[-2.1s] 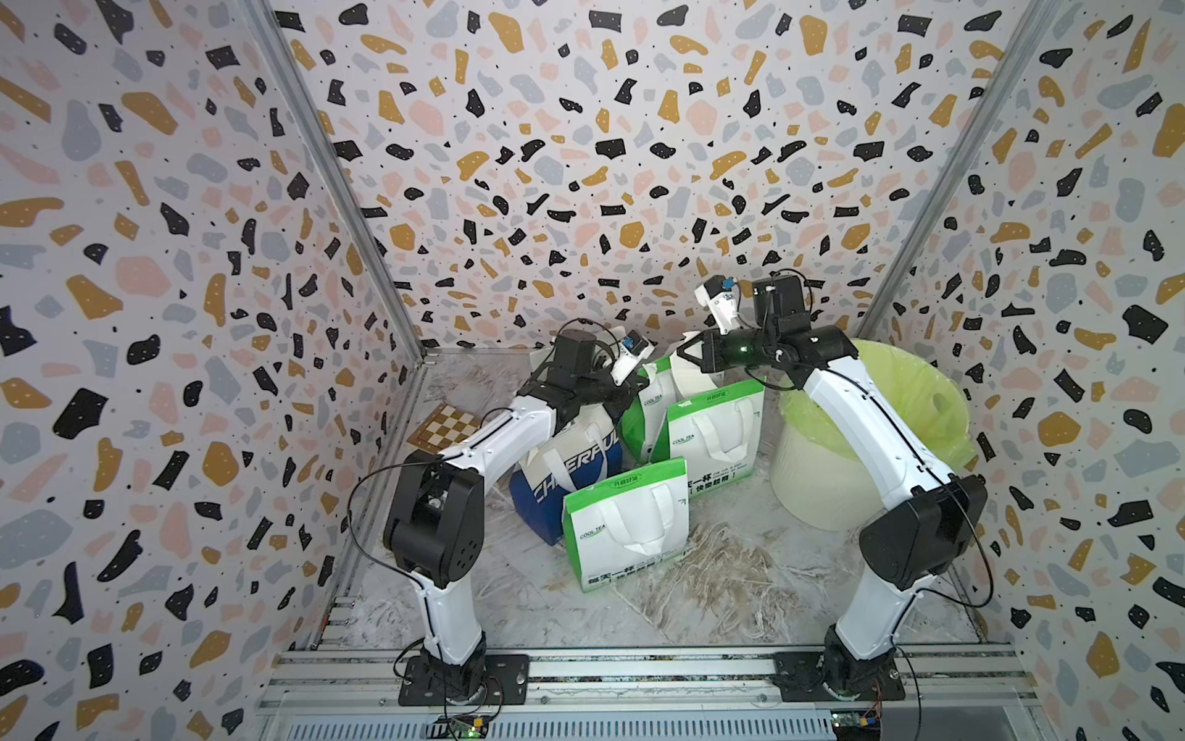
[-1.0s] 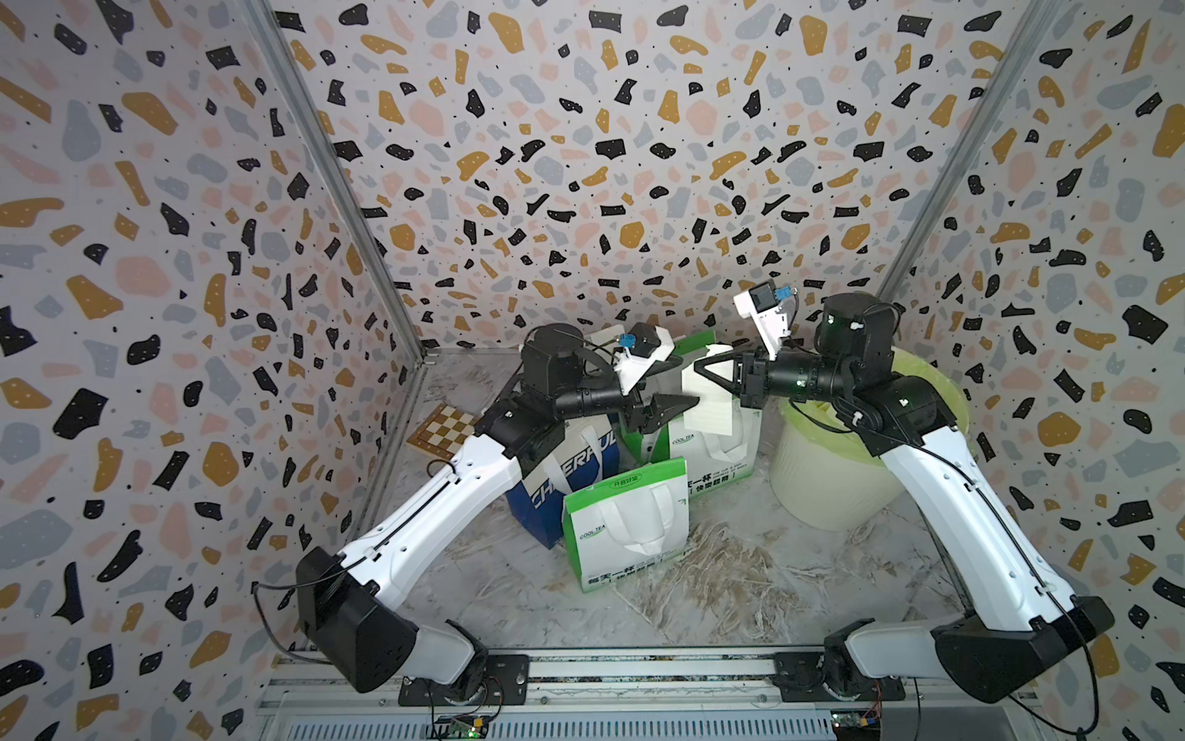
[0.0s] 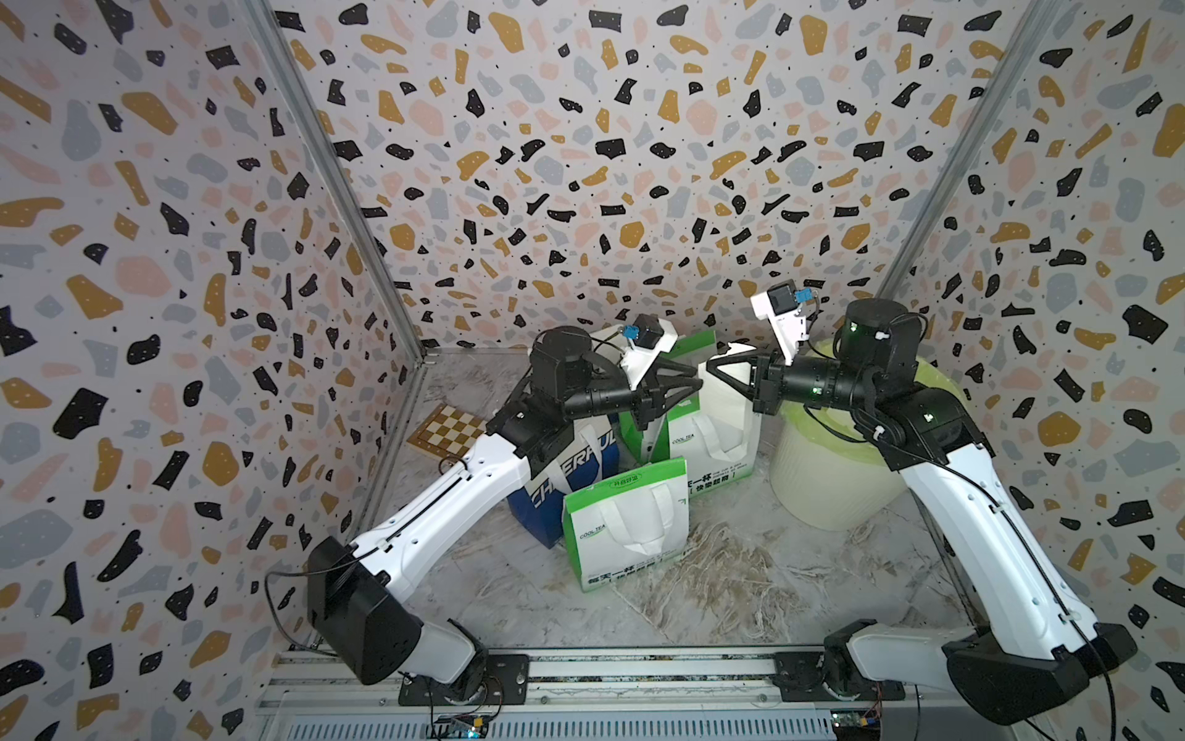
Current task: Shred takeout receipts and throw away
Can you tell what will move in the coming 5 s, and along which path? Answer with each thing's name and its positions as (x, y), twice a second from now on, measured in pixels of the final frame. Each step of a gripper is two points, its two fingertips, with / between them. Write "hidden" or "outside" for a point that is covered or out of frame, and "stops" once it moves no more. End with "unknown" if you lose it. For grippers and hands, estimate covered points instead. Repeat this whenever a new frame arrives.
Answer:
robot's left gripper: (696, 375)/(701, 385) (706, 377)/(715, 405) (717, 397)/(717, 398) (714, 402)/(714, 403) (707, 384)/(716, 408) (711, 368)/(716, 381) stops
robot's right gripper: (706, 364)/(707, 364) (706, 365)/(706, 365) (708, 370)/(720, 358) (725, 366)/(728, 362) (727, 368)/(728, 367) (729, 369)/(729, 368) (731, 367)/(731, 367) (730, 369)/(730, 369) (727, 373)/(733, 364) (715, 372)/(715, 371) (716, 371)/(718, 369)

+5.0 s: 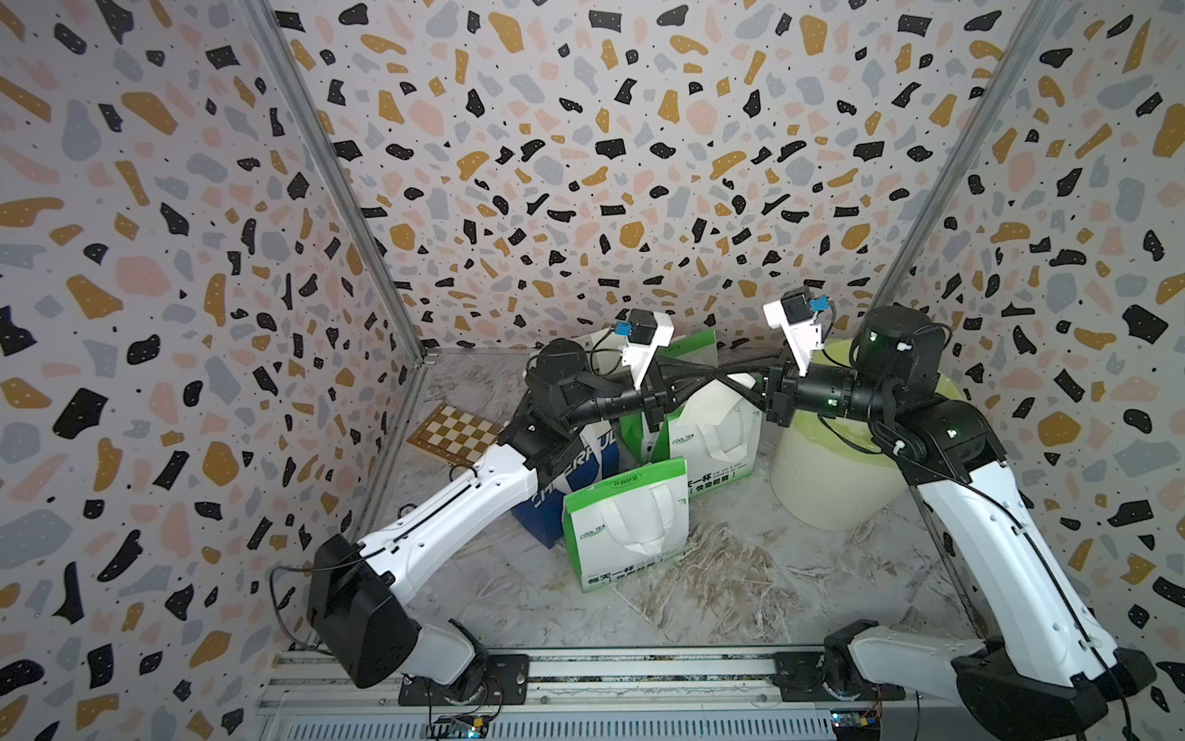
white paper receipt: (718, 398) (715, 404) (713, 404) (713, 406) (715, 404) (713, 408) (712, 414) (703, 417) (689, 417) stops
robot's left gripper: (715, 373)/(715, 374) (715, 373)/(715, 374) (715, 373)/(715, 374) (715, 373)/(715, 374) (714, 376)/(715, 377) (714, 376)/(715, 377) (714, 377)/(714, 378) (719, 415)/(719, 416) (691, 394)/(692, 396) stops
robot's right gripper: (716, 371)/(718, 369) (718, 372)/(719, 370) (715, 374)/(718, 371) (715, 374)/(718, 371) (715, 374)/(716, 371) (718, 371)/(719, 369) (717, 372)/(717, 372) (720, 373)/(721, 373) (810, 352)/(810, 352) (852, 398)/(861, 404) (829, 389)/(853, 407)

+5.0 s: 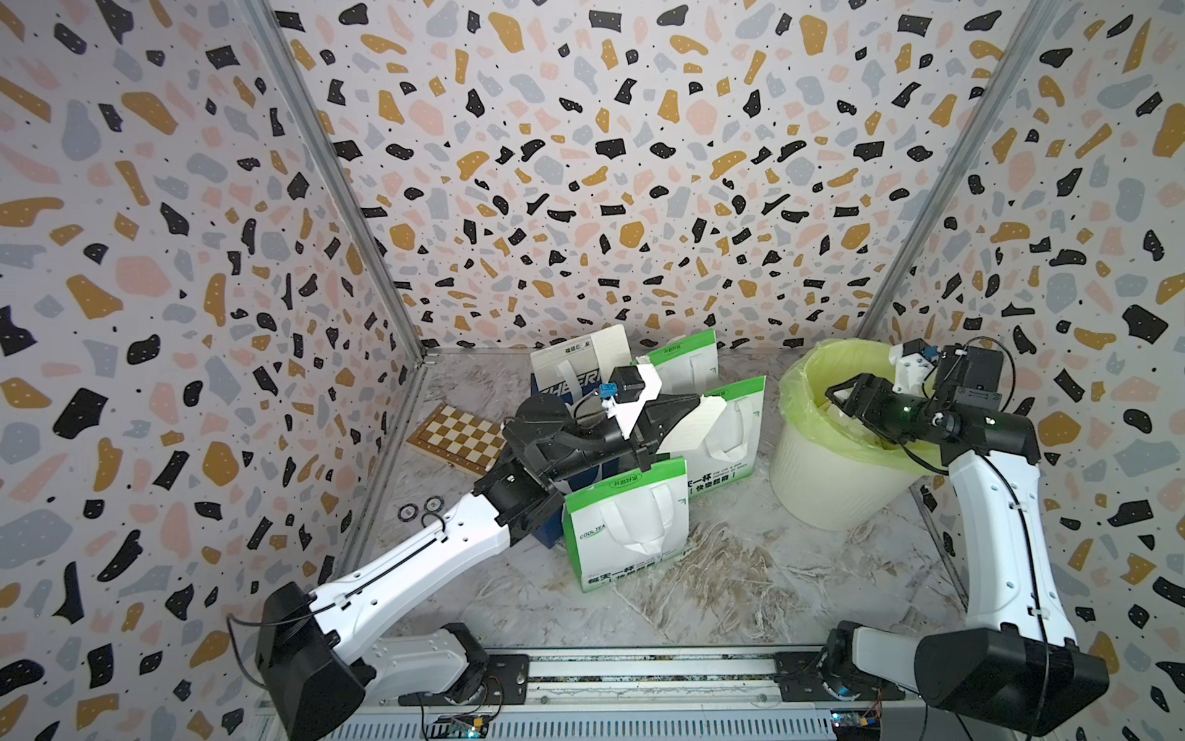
white paper receipt: (691, 426) (695, 428) (700, 429) (724, 430) (802, 446) (817, 419) (817, 406) (826, 409) (835, 413) (824, 400) (809, 409)
robot's left gripper: (697, 399)/(697, 400) (701, 401)/(702, 402) (704, 404)/(705, 405) (732, 402)/(732, 403) (807, 410)/(808, 411) (814, 382)/(814, 382) (807, 369)/(807, 368) (809, 373)/(809, 373) (817, 378)/(817, 377) (802, 369)/(802, 368) (791, 375)/(791, 375)
robot's right gripper: (829, 389)/(853, 407) (808, 396)/(834, 413) (794, 388)/(816, 401) (810, 375)/(835, 392) (832, 366)/(855, 389) (837, 362)/(859, 386) (836, 358)/(858, 379) (837, 355)/(858, 374) (832, 355)/(852, 373) (831, 369)/(856, 387) (841, 365)/(860, 391)

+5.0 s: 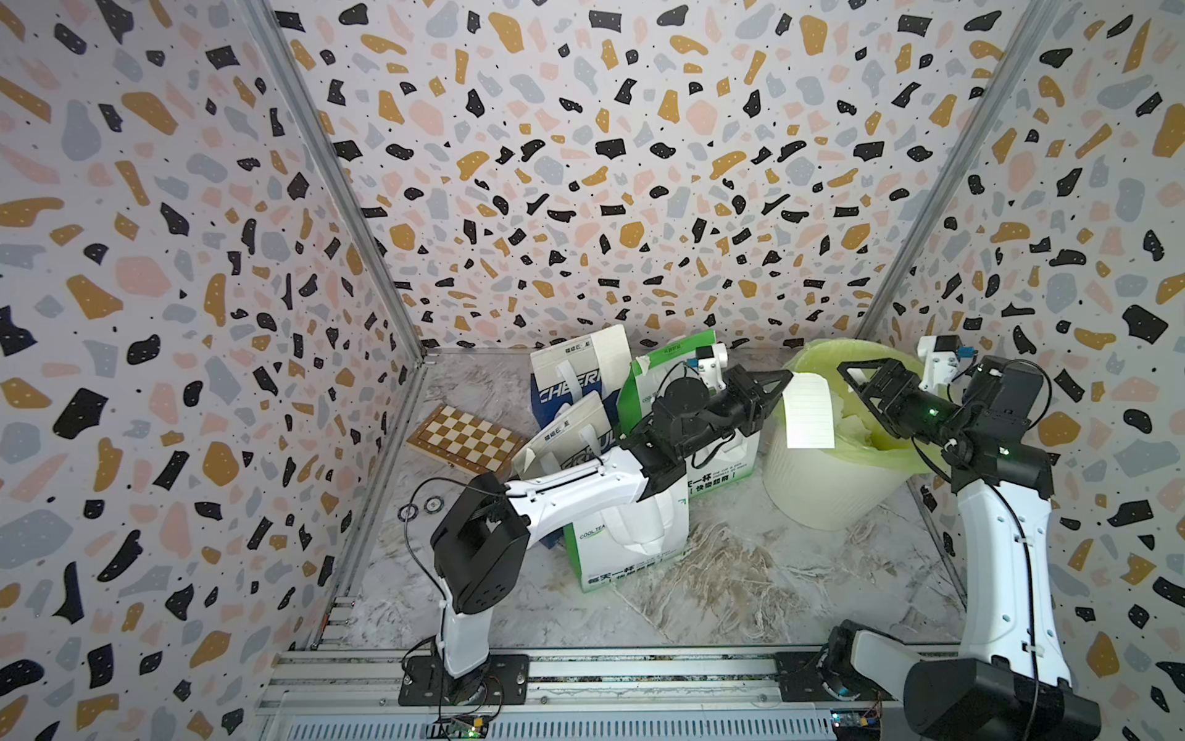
white paper receipt: (809, 409) (837, 413) (833, 391) (809, 387) (794, 401) (779, 414) (771, 422) stops
robot's left gripper: (791, 375)/(791, 375) (820, 378)/(820, 378) (814, 361)/(814, 360) (798, 359)/(798, 358) (793, 366)/(794, 366) (776, 379)/(777, 379) (766, 373)/(767, 373) (765, 371)/(766, 371) (763, 373)/(764, 372) (747, 358)/(761, 360) (766, 384)/(775, 394)
robot's right gripper: (841, 365)/(860, 391) (835, 362)/(850, 387) (827, 380)/(843, 406) (867, 359)/(890, 387) (819, 355)/(830, 368) (798, 367)/(801, 365) (787, 375)/(787, 371) (776, 381)/(775, 379) stops

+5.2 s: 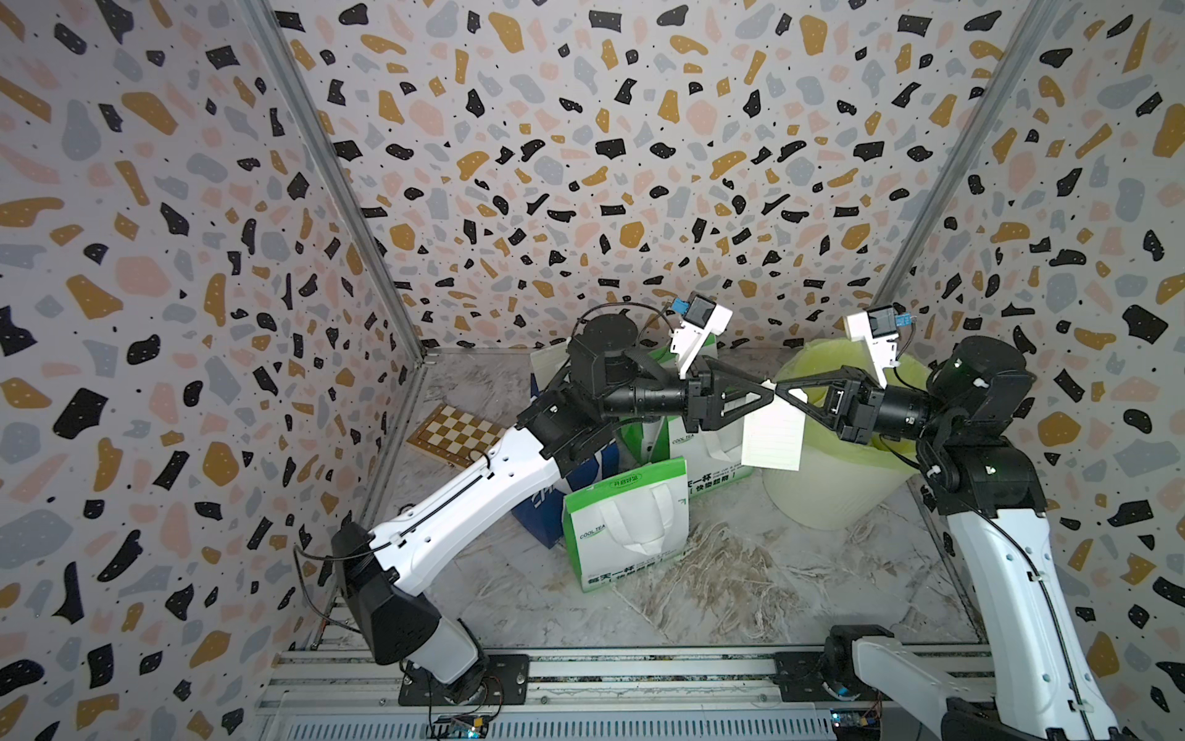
white paper receipt: (774, 428) (772, 430) (772, 430) (774, 435) (775, 440) (772, 451) (768, 463) (761, 457) (758, 454) stops
robot's left gripper: (762, 384)/(771, 396) (762, 376)/(769, 385) (767, 383)/(771, 388) (773, 390)/(774, 391) (773, 390)/(773, 391) (769, 444)/(769, 445) (767, 441)/(767, 443) (756, 421)/(756, 422) (760, 423)/(760, 424) (754, 415)/(754, 416) (751, 416)/(752, 417)
robot's right gripper: (774, 391)/(774, 391) (774, 393)/(774, 393) (772, 392)/(772, 392) (771, 394)/(771, 393) (771, 388)/(771, 387) (767, 375)/(767, 375) (789, 386)/(790, 377) (773, 415)/(771, 404) (760, 421)/(760, 416) (744, 427)/(744, 424) (747, 419)/(749, 415)

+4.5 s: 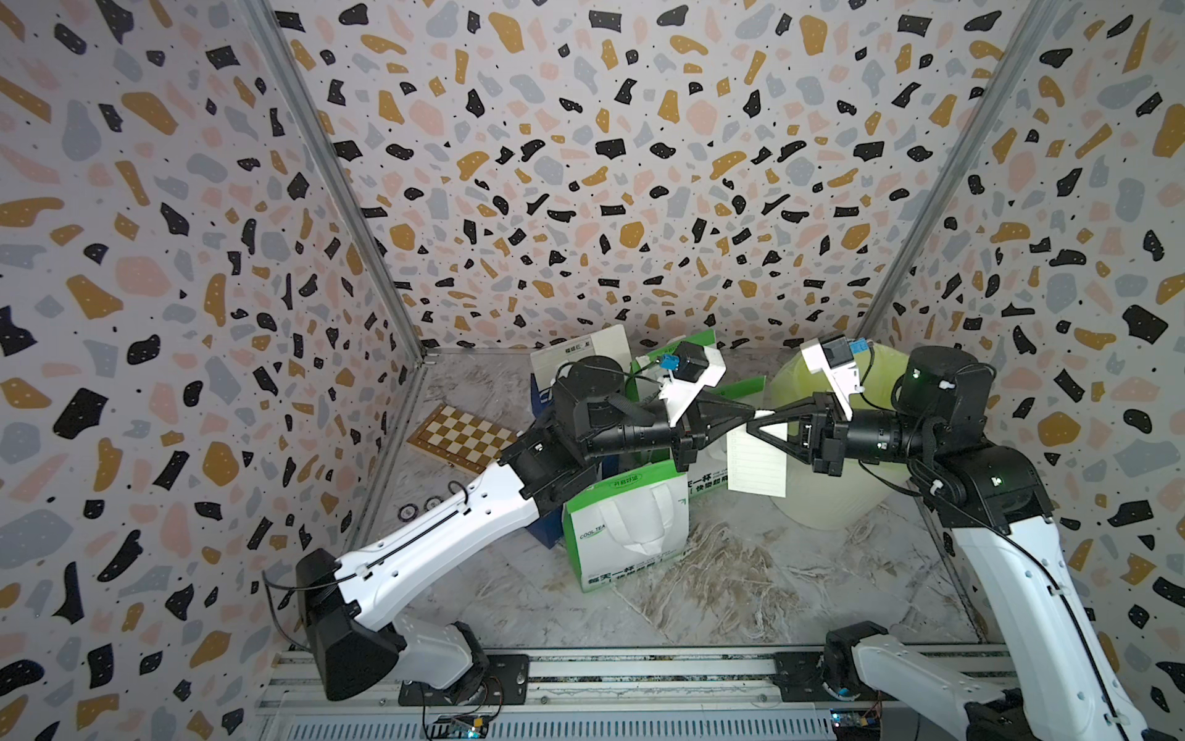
white paper receipt: (757, 454) (752, 448) (752, 451) (752, 453) (752, 456) (739, 452) (731, 456) (737, 465) stops
robot's left gripper: (754, 415)/(754, 416) (751, 416)/(752, 417) (749, 414)/(750, 415) (750, 421)/(750, 422) (752, 424)/(752, 426) (736, 423)/(737, 424) (736, 432)/(736, 433) stops
robot's right gripper: (744, 427)/(744, 424) (747, 419)/(749, 415) (748, 417)/(749, 415) (750, 407)/(751, 404) (748, 407)/(750, 401) (750, 422)/(751, 410) (744, 438)/(744, 425) (741, 433)/(742, 416) (741, 432)/(741, 425) stops

